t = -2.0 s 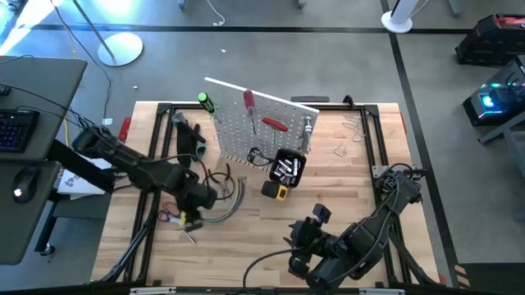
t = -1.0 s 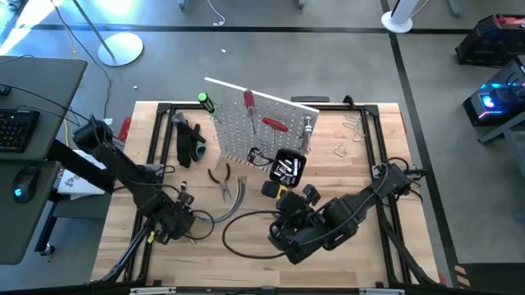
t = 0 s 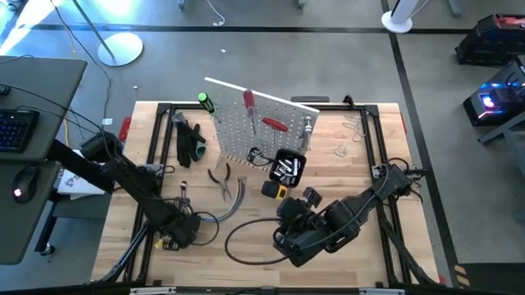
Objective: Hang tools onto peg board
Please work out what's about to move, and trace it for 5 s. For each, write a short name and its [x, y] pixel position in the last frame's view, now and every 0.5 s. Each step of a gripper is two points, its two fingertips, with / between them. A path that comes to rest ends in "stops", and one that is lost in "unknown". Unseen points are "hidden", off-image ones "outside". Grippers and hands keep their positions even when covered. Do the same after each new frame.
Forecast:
red and blue scissors: hidden [179, 253] [179, 253] [179, 253] [179, 253] [179, 253] [179, 253] [179, 253] [179, 253] hidden [187, 228]
multicolored wire bundle: [214, 203] [214, 203] [214, 203] [214, 203] [214, 203] [214, 203] [214, 203] [214, 203] [214, 203] [215, 201] [220, 191]
robot's left gripper: [181, 226]/[181, 228] [182, 232]/[182, 232] [178, 245]/[178, 246] [169, 258]/[171, 270] [165, 251]/[169, 265] [165, 253]/[166, 257] [165, 245]/[165, 246] [173, 242]/[174, 248] [179, 247]/[183, 261] [182, 236]/[184, 242] [192, 230]/[192, 231]
robot's right gripper: [277, 220]/[283, 211] [280, 215]/[285, 205] [281, 211]/[286, 201] [281, 211]/[286, 201] [280, 208]/[285, 198] [280, 206]/[285, 197] stops

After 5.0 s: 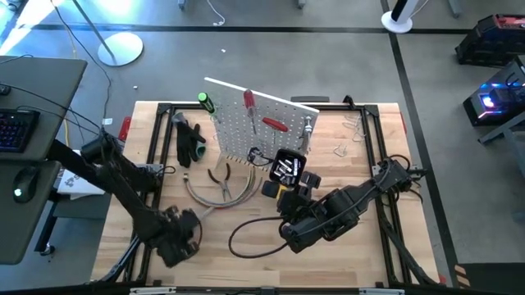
red and blue scissors: [187, 228] [185, 218] [184, 212] [187, 220] [187, 220] [186, 215] [177, 222] [164, 248] [201, 239] [230, 219] [235, 206]
robot's left gripper: [192, 230]/[192, 231] [184, 218]/[184, 218] [189, 223]/[191, 230] [193, 209]/[199, 220] [189, 212]/[194, 224] [193, 214]/[194, 216] [190, 214]/[191, 216] [166, 249]/[166, 251] [211, 249]/[211, 250] [247, 198]/[245, 199] [240, 206]/[236, 208]
robot's right gripper: [282, 203]/[286, 193] [282, 203]/[287, 194] [292, 220]/[298, 211] [299, 228]/[306, 220] [300, 226]/[306, 219] [300, 226]/[307, 219] [299, 225]/[306, 218] [299, 222]/[306, 214] [297, 210]/[304, 202] [281, 199]/[287, 192] [269, 180]/[272, 173]

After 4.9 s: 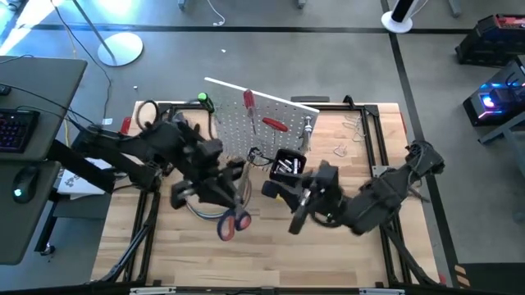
red and blue scissors: [236, 207] [232, 203] [241, 196] [248, 189] [249, 186] [260, 171] [268, 152] [267, 122] [264, 110] [257, 117] [251, 123]
robot's left gripper: [243, 206]/[240, 208] [232, 199]/[228, 201] [245, 195]/[240, 197] [252, 187]/[248, 189] [252, 186]/[248, 188] [255, 168]/[245, 172] [230, 150]/[223, 159] [232, 131]/[223, 138] [247, 125]/[238, 133] [256, 127]/[248, 135] [259, 126]/[252, 134]
robot's right gripper: [271, 182]/[276, 175] [267, 181]/[265, 165] [250, 172]/[248, 156] [245, 177]/[243, 160] [244, 170]/[244, 165] [252, 160]/[252, 160] [272, 134]/[272, 134] [299, 85]/[299, 85] [281, 89]/[281, 89] [272, 95]/[272, 95] [261, 105]/[261, 105]

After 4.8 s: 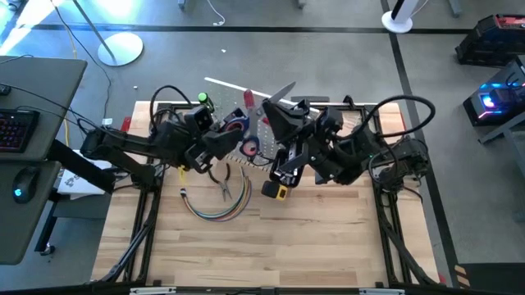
red and blue scissors: [254, 121] [246, 125] [239, 128] [233, 149] [230, 194] [226, 217] [226, 216] [227, 216] [228, 214] [230, 211] [232, 189]
robot's left gripper: [252, 123]/[244, 131] [256, 125]/[252, 129] [246, 115]/[244, 117] [224, 170]/[222, 171] [221, 213]/[220, 215] [228, 223]/[227, 224] [231, 217]/[230, 219] [230, 218]/[230, 220] [231, 208]/[230, 212] [222, 197]/[221, 204] [194, 151]/[193, 157]
robot's right gripper: [264, 103]/[264, 103] [260, 105]/[260, 105] [261, 119]/[265, 109] [290, 148]/[297, 133] [266, 213]/[270, 202] [248, 235]/[254, 226] [241, 233]/[246, 225] [242, 226]/[242, 225] [242, 225]/[242, 225] [245, 223]/[245, 223] [244, 200]/[244, 200]

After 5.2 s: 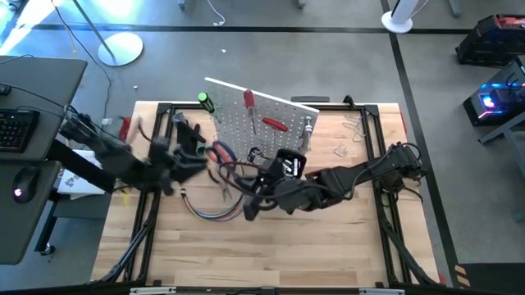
red and blue scissors: [231, 165] [226, 145] [223, 150] [226, 147] [222, 147] [218, 151] [217, 153] [219, 152] [219, 152] [219, 149] [213, 151]
robot's left gripper: [208, 160]/[207, 165] [219, 154]/[218, 158] [227, 148]/[225, 155] [210, 138]/[208, 144] [222, 150]/[218, 158] [229, 151]/[226, 158] [221, 146]/[218, 154] [221, 157]/[217, 164] [224, 155]/[219, 162] [220, 156]/[215, 164] [224, 152]/[221, 159]
robot's right gripper: [237, 182]/[237, 182] [231, 161]/[231, 161] [227, 164]/[227, 164] [229, 161]/[229, 161] [225, 161]/[225, 161] [222, 170]/[222, 170] stops

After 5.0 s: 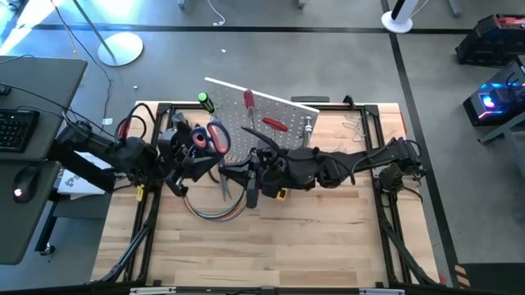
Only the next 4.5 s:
red and blue scissors: [213, 151] [206, 145] [202, 148] [207, 146] [216, 135] [224, 128] [225, 129] [214, 142] [205, 154] [198, 161]
robot's left gripper: [224, 152]/[221, 159] [223, 152]/[222, 153] [203, 151]/[203, 152] [206, 154]/[206, 154] [222, 138]/[222, 138] [234, 131]/[234, 131] [231, 134]/[231, 134] [219, 149]/[219, 149] [213, 161]/[213, 161] [204, 166]/[204, 166]
robot's right gripper: [220, 168]/[220, 168] [220, 170]/[222, 166] [245, 179]/[250, 170] [251, 180]/[257, 171] [248, 190]/[253, 181] [248, 188]/[253, 178] [248, 187]/[254, 177] [240, 191]/[246, 182] [228, 192]/[233, 182] [215, 189]/[221, 179]

